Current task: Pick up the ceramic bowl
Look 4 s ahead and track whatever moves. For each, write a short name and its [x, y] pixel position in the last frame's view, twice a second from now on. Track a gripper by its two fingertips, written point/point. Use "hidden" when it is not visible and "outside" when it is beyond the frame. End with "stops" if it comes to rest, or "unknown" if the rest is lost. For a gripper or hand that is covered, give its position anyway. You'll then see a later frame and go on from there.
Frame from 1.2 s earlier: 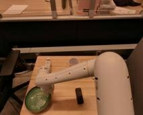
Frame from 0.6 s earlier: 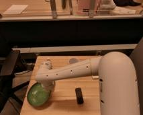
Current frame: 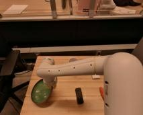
green ceramic bowl: [42, 91] [44, 90] [46, 89] [47, 87] [49, 86] [50, 85] [51, 85] [51, 84] [52, 83]
robot's right gripper: [52, 89]/[51, 89] [53, 87]/[52, 87] [54, 85]/[53, 85] [55, 84]/[54, 84] [56, 82]/[55, 83] [58, 81]/[57, 81] [58, 80]/[57, 81] [59, 79]/[58, 80] [60, 79]/[59, 79]

